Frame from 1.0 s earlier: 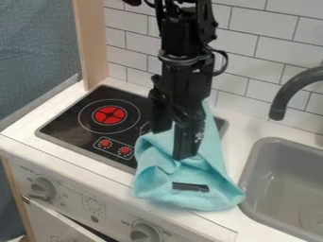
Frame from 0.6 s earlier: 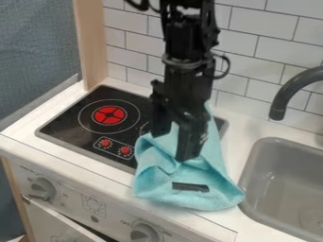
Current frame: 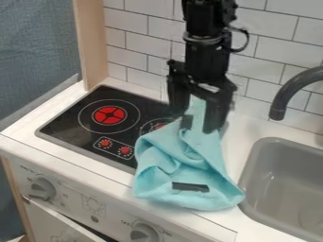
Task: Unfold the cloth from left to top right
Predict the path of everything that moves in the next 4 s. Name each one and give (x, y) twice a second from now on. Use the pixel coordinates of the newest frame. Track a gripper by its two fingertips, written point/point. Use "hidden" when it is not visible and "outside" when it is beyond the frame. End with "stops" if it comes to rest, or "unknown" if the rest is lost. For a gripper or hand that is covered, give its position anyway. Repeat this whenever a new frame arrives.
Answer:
light blue cloth: (186, 168) (186, 168) (186, 168) (186, 167) (185, 166) (185, 165) (189, 164) (199, 163) (201, 165)
black robot gripper: (178, 115)/(210, 132) (164, 109)/(197, 124) (162, 117)/(194, 128) (168, 127)/(196, 135) (176, 129)/(185, 132) (181, 127)/(188, 129) (203, 111)/(210, 113) (227, 118)/(234, 120) (234, 138)/(241, 140)

